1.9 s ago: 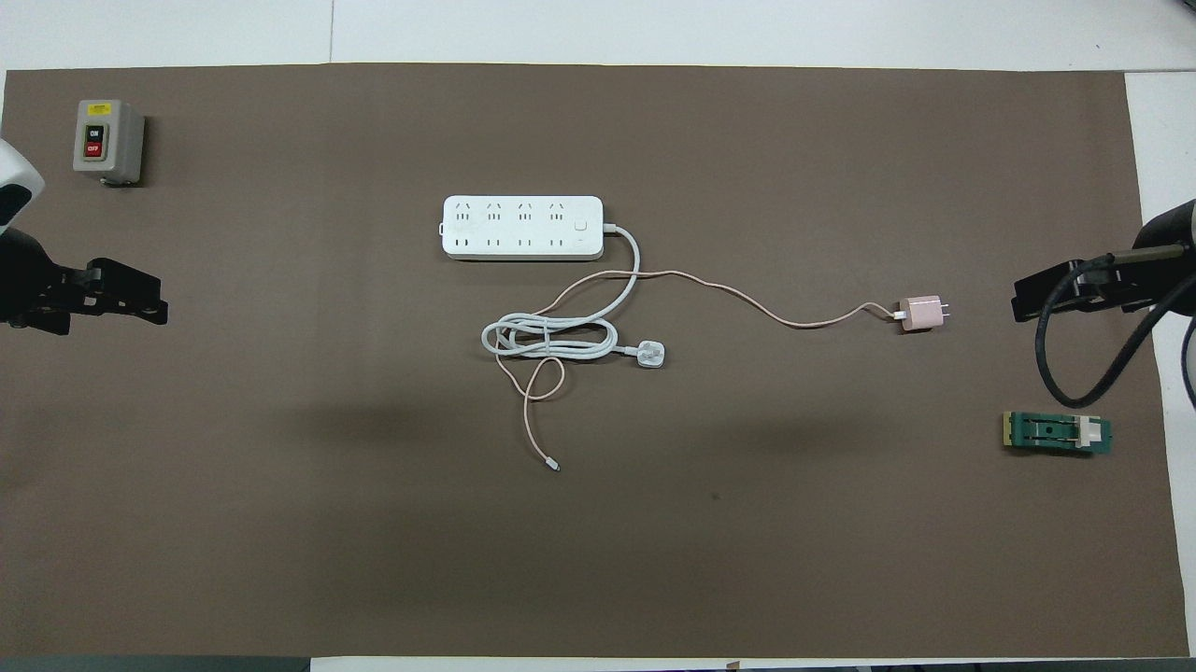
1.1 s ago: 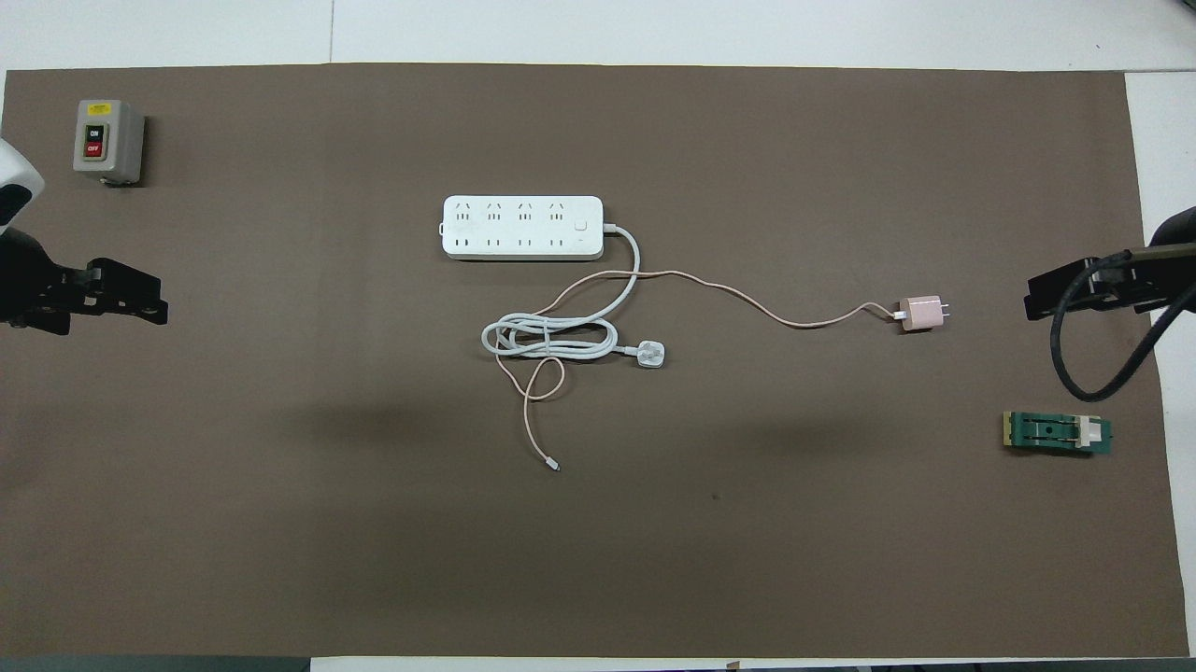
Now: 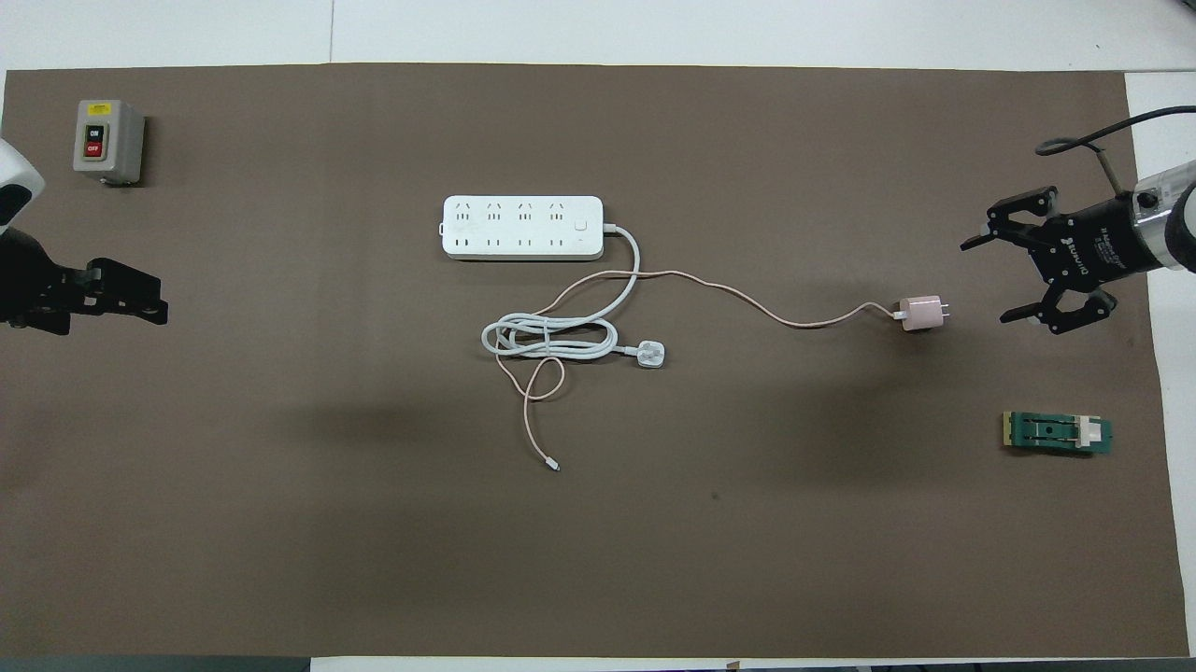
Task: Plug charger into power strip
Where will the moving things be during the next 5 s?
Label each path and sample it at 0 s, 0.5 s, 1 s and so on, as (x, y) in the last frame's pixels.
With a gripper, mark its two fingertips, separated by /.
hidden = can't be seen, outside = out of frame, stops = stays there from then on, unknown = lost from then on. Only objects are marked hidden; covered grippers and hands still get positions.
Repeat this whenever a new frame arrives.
pink charger: (921, 312) (921, 312) (921, 312) (921, 312) (921, 312) (914, 307) (887, 294) (800, 261) (681, 240) (540, 259) (509, 268)
robot's right gripper: (1000, 312)/(965, 246) (966, 317)/(945, 252) (952, 335)/(932, 271) (934, 341)/(916, 279) (928, 341)/(912, 284) (914, 322)/(905, 290) (887, 302)/(877, 268) (808, 262)/(796, 222) (650, 263)/(642, 219) (524, 288)/(523, 242) (512, 293)/(513, 249)

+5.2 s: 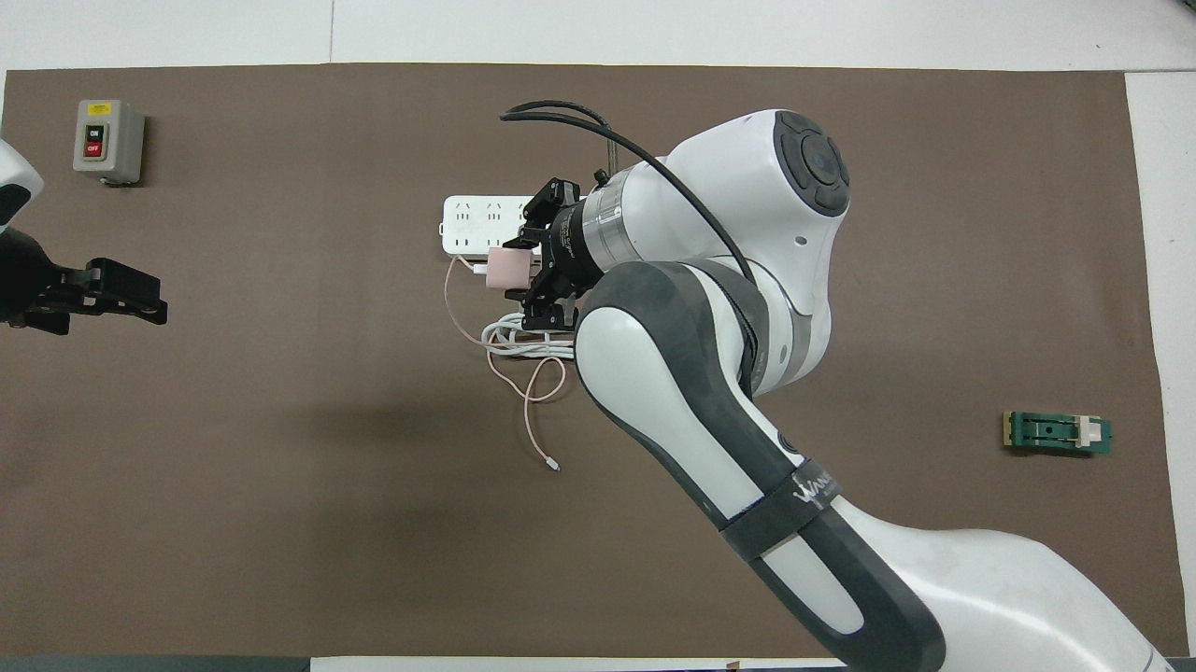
robot's left gripper: (157, 313)/(64, 324) (157, 313)/(64, 324) (157, 313)/(64, 324) (157, 313)/(64, 324) (155, 311)/(63, 322) (150, 273)/(84, 299) (240, 229)/(225, 274) (300, 240)/(312, 292) (390, 247)/(403, 299) (438, 256)/(442, 294) (470, 261)/(475, 299)

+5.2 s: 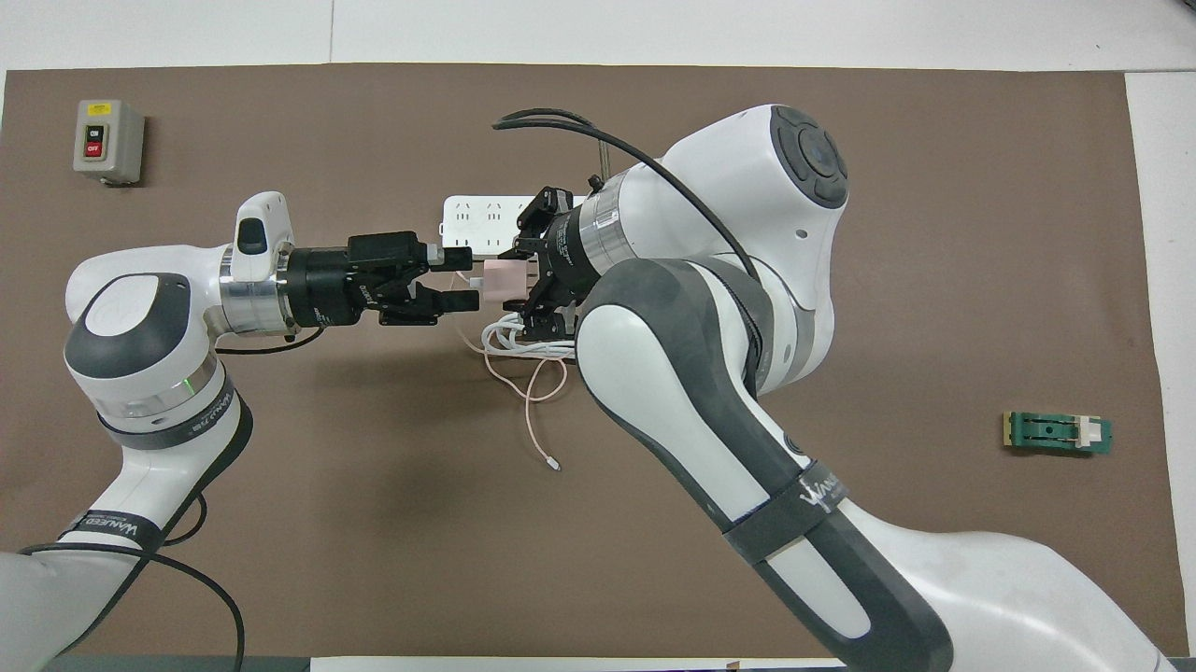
pink charger: (505, 280) (505, 280) (505, 280) (505, 280) (505, 279) (503, 278) (496, 275) (453, 263) (396, 263) (331, 250) (359, 228)
robot's left gripper: (469, 256)/(476, 295) (473, 251)/(481, 284) (501, 259)/(504, 283) (504, 267)/(507, 288) (508, 270)/(509, 282) (504, 271)/(505, 279) (496, 265)/(498, 273) (449, 255)/(449, 261) (375, 263)/(366, 263) (329, 261)/(313, 252) (341, 219)/(325, 203)
robot's right gripper: (511, 305)/(508, 260) (511, 305)/(508, 260) (511, 305)/(508, 260) (511, 305)/(508, 260) (511, 305)/(508, 260) (510, 304)/(507, 259) (513, 313)/(510, 249) (524, 315)/(521, 231) (607, 275)/(606, 189) (741, 237)/(729, 147) (858, 247)/(817, 166)

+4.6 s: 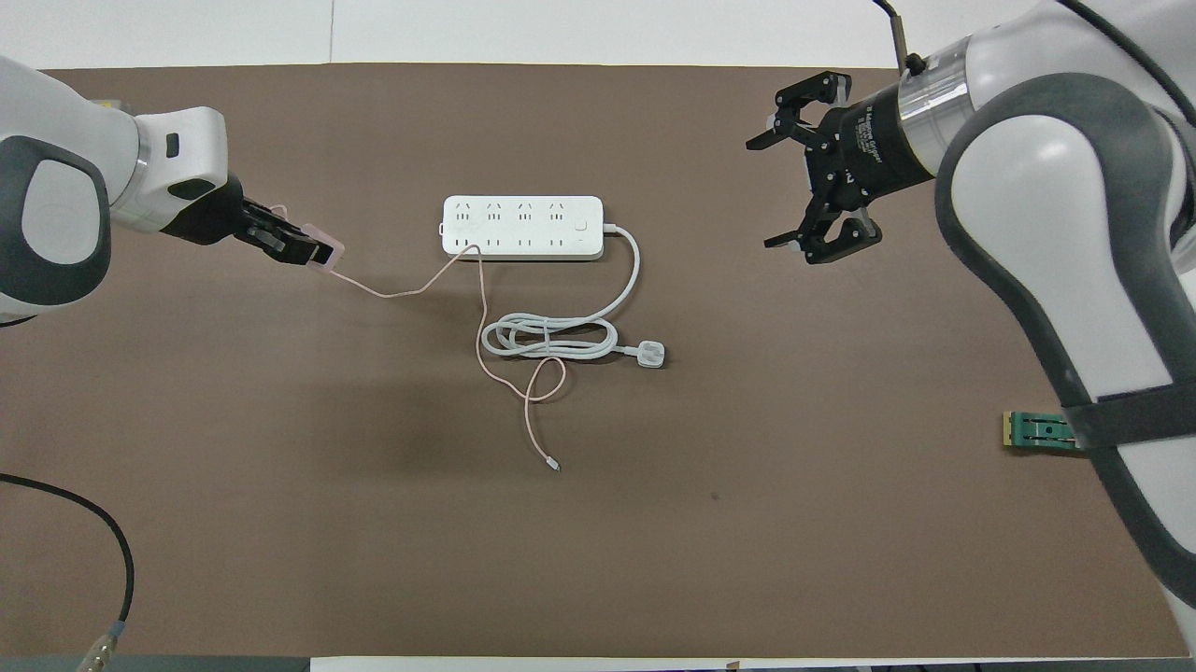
pink charger: (321, 248) (365, 224) (412, 211) (437, 222) (446, 229) (454, 235) (456, 235) hidden hidden hidden (458, 235)
robot's left gripper: (325, 254)/(309, 243) (352, 214)/(337, 196) (415, 221)/(403, 201) (439, 231)/(430, 210) (449, 246)/(441, 225) (456, 246)/(448, 225) (457, 243)/(449, 222) (449, 239)/(441, 217) (455, 240)/(447, 219) stops
robot's right gripper: (766, 237)/(750, 148) (876, 248)/(828, 172) (1004, 238)/(923, 194) (1110, 262)/(1010, 257) (1122, 332)/(1018, 335) (1142, 324)/(1035, 329) (1142, 321)/(1034, 326) (1136, 321)/(1030, 325) stops

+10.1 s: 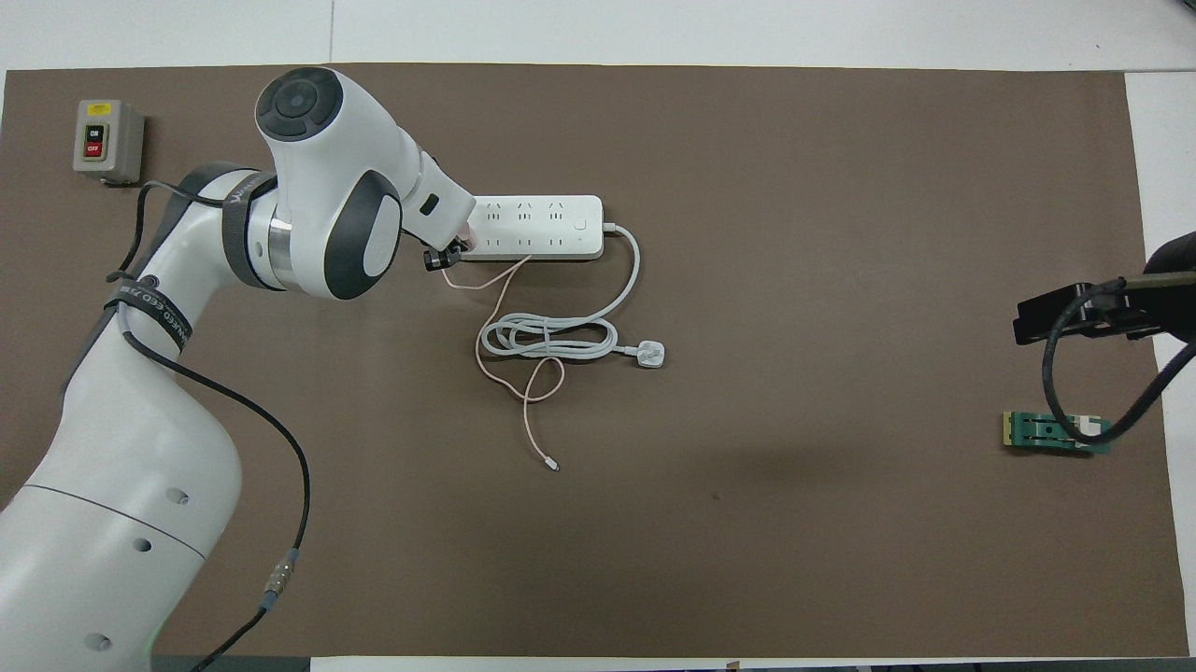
robot's left gripper: (460, 245)/(456, 224) (460, 245)/(456, 224) (460, 245)/(456, 224) (460, 245)/(457, 224) (459, 246)/(457, 224) (460, 246)/(458, 225) (447, 252)/(446, 225) (417, 256)/(411, 194) (350, 253)/(327, 183) (173, 272)/(127, 201) (45, 306)/outside

